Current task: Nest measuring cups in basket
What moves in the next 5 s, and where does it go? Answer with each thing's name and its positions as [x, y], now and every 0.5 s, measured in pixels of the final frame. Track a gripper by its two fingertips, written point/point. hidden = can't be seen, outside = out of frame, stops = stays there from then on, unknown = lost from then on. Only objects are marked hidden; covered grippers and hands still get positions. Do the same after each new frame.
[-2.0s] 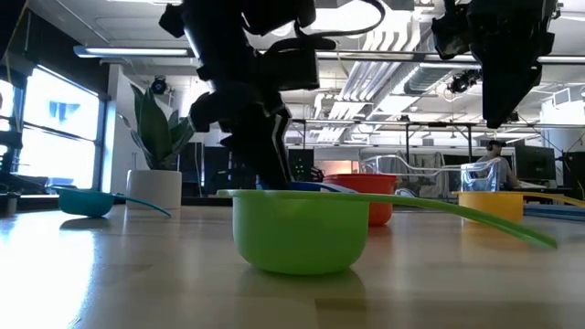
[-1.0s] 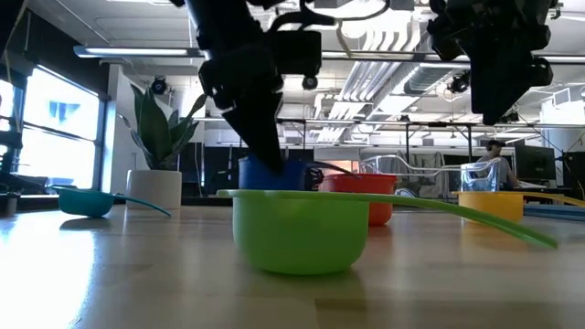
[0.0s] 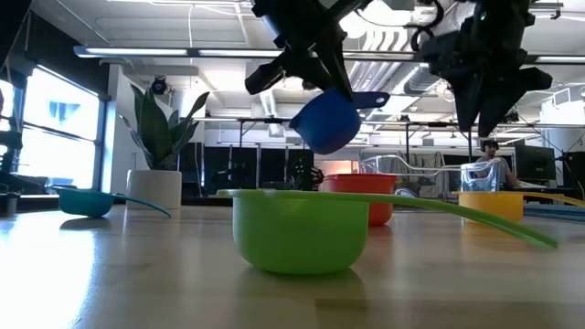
blue measuring cup: [330, 121] [346, 141] [339, 155] [317, 165] [315, 175] [313, 185] [312, 189] stops
red measuring cup: [360, 198] [358, 198] [343, 198] [319, 196] [316, 196] stops
robot's left gripper: [349, 103]/[350, 102] [371, 123]/[372, 122] [363, 140]/[364, 139] [335, 157]/[336, 156] [328, 160]/[330, 159] [321, 161]/[332, 156] [285, 118]/[293, 112] [255, 49]/[261, 41] [229, 27]/[234, 20] [226, 29]/[231, 22] [208, 30]/[212, 23]
robot's right gripper: [464, 134]/[481, 138] [458, 140]/[475, 142] [456, 140]/[473, 142] [454, 139]/[470, 142] [452, 139]/[468, 142] [443, 137]/[460, 141] [416, 124]/[433, 133] [377, 151]/[393, 160] [366, 186]/[383, 192] [363, 186]/[380, 192] [375, 175]/[393, 182]

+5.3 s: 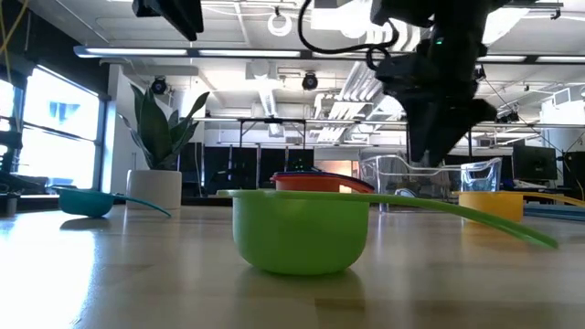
yellow measuring cup: [497, 206] [497, 206] [497, 206] [485, 196] [443, 177] [387, 156] [332, 134] [319, 141] [316, 155] [313, 174] [312, 185]
robot's right gripper: [414, 163]/[429, 167] [460, 179]/[473, 177] [469, 204]/[482, 202] [476, 203]/[477, 203] [402, 132]/[402, 132] [338, 95]/[338, 95] [323, 118]/[323, 118] [314, 143]/[314, 143] [316, 151]/[316, 151] stops

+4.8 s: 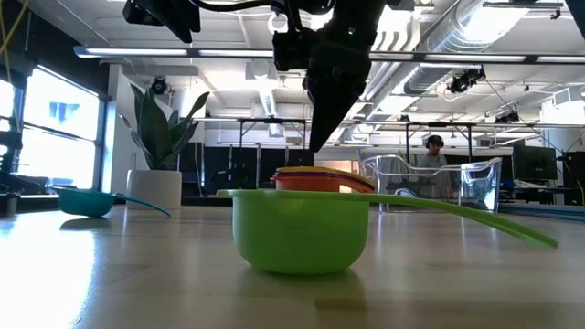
green measuring cup: [316, 228] [316, 228] [316, 228] [316, 228] [316, 228] [316, 228] [316, 228] [316, 228] [320, 228] [336, 227] [330, 193]
robot's left gripper: [190, 42]/[196, 34] [166, 32]/[170, 22] [98, 19]/[100, 10] outside outside outside outside outside outside outside outside
robot's right gripper: [314, 151]/[314, 151] [316, 121]/[317, 123] [338, 95]/[338, 101] [337, 57]/[339, 69] [291, 19]/[303, 41] [302, 10]/[318, 38] [309, 108]/[325, 125] [318, 161]/[333, 169] [321, 185]/[334, 189] [329, 218]/[340, 219] [337, 201]/[338, 201]

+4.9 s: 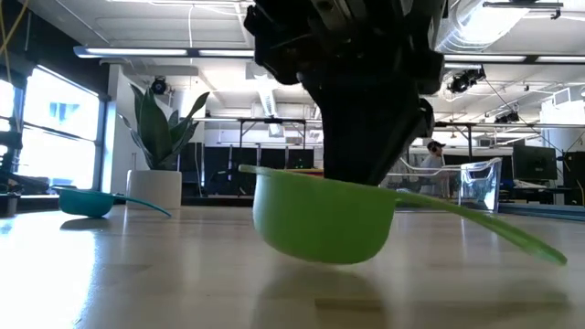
green measuring cup: [338, 217] [298, 97] [298, 106] [308, 121] [310, 132] [317, 152] [322, 164] [321, 179] stops
robot's left gripper: outside outside outside outside [32, 112]/[35, 106] [57, 116]/[62, 111] [74, 120]/[81, 116] [75, 121]/[82, 117] [99, 137]/[109, 136] [90, 169]/[98, 170] [93, 189]/[100, 190]
robot's right gripper: [336, 219]/[337, 219] [297, 121]/[297, 121] [293, 114]/[293, 114] [299, 128]/[299, 128] [305, 137]/[305, 137] [310, 166]/[310, 166] [310, 166]/[309, 167] [318, 158]/[313, 160] [316, 97]/[314, 100] [317, 86]/[315, 89] [317, 86]/[316, 89]

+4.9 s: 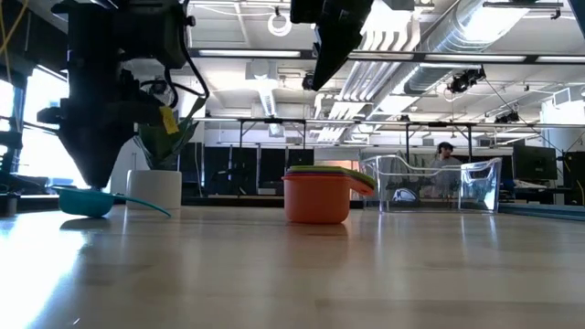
green measuring cup: [321, 179] [321, 179] [321, 179] [321, 179] [321, 179] [321, 179] [321, 179] [319, 178] [317, 177] [314, 177] [309, 179]
teal measuring cup: [92, 202] [92, 202] [92, 202] [122, 180] [151, 158] [180, 136] [192, 134] [197, 134] [201, 133] [218, 126] [253, 109]
robot's left gripper: [94, 185]/[101, 186] [100, 191]/[108, 192] [88, 204]/[94, 207] [101, 203]/[101, 203] [154, 165]/[154, 165] [187, 136]/[188, 136] [198, 135]/[199, 134] [205, 133]/[206, 132] [209, 132]/[210, 131] [212, 131]/[213, 130] [248, 113]/[249, 113]
robot's right gripper: [317, 86]/[316, 89] [317, 86]/[316, 90] [317, 87]/[316, 90] [326, 90]/[326, 93] [367, 93]/[365, 98] [405, 151]/[403, 153] [349, 156]/[350, 158] [343, 180]/[345, 181] [349, 186]/[350, 187] [364, 191]/[364, 192] [364, 163]/[366, 165]

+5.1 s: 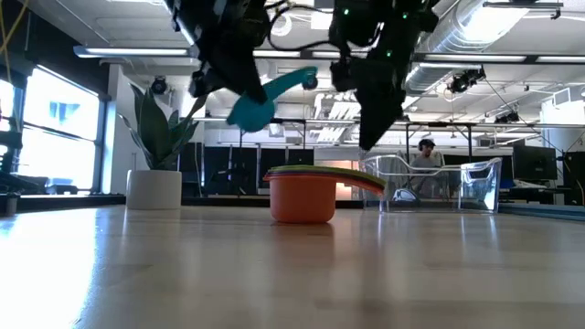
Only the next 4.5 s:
teal measuring cup: [260, 106] [291, 90] [305, 105] [309, 131] [307, 165] [308, 174] stops
robot's left gripper: [262, 104]/[263, 103] [295, 86]/[296, 86] [308, 110]/[309, 110] [310, 131]/[310, 130] [303, 144]/[304, 142] [301, 138]/[305, 132] [211, 92]/[213, 86] [34, 102]/[29, 95] outside outside
robot's right gripper: [363, 150]/[365, 152] [372, 100]/[378, 103] [377, 95]/[383, 98] [381, 97]/[387, 100] [382, 98]/[388, 101] [382, 98]/[388, 101] [381, 96]/[387, 100] [379, 94]/[386, 98] [378, 93]/[386, 97] [380, 87]/[387, 93]

